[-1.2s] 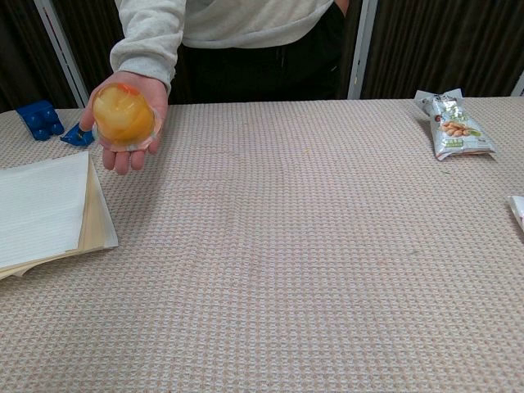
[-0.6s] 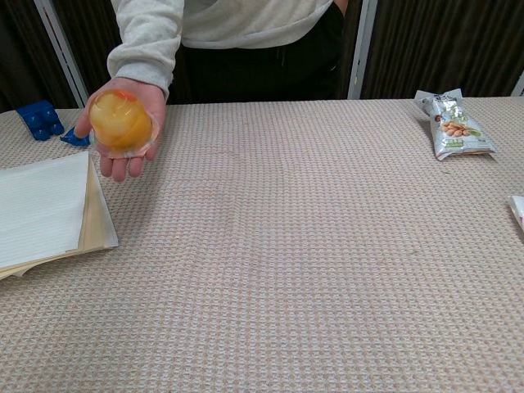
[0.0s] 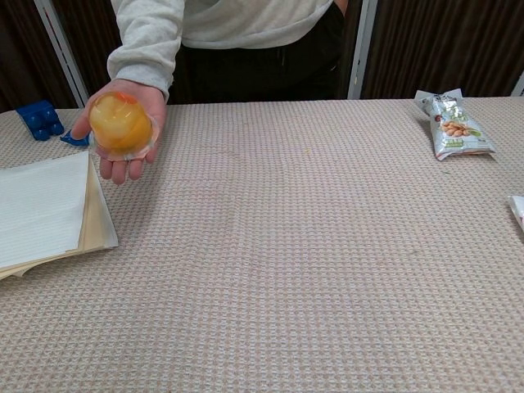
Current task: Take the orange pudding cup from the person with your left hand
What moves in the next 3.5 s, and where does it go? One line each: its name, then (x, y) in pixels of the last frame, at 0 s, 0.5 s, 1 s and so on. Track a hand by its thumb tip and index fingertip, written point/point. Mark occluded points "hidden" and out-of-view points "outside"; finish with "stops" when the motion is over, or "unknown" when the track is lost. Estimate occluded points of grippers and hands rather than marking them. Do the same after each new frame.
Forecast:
orange pudding cup: (122, 125) (120, 122) (110, 118) (103, 107) (64, 97) (11, 163) (3, 224) (3, 232)
robot hand: outside (39, 113)/(80, 50) (98, 121)/(126, 83) (122, 111)/(132, 94) (79, 101)/(92, 81) (15, 167)/(22, 146) (0, 226)/(29, 179) outside
human hand: (76, 138)/(106, 179) (72, 135)/(102, 175) (63, 129)/(96, 170) (63, 129)/(98, 168) (77, 131)/(111, 164) (81, 127)/(113, 158) (78, 124)/(109, 155) (77, 121)/(107, 152)

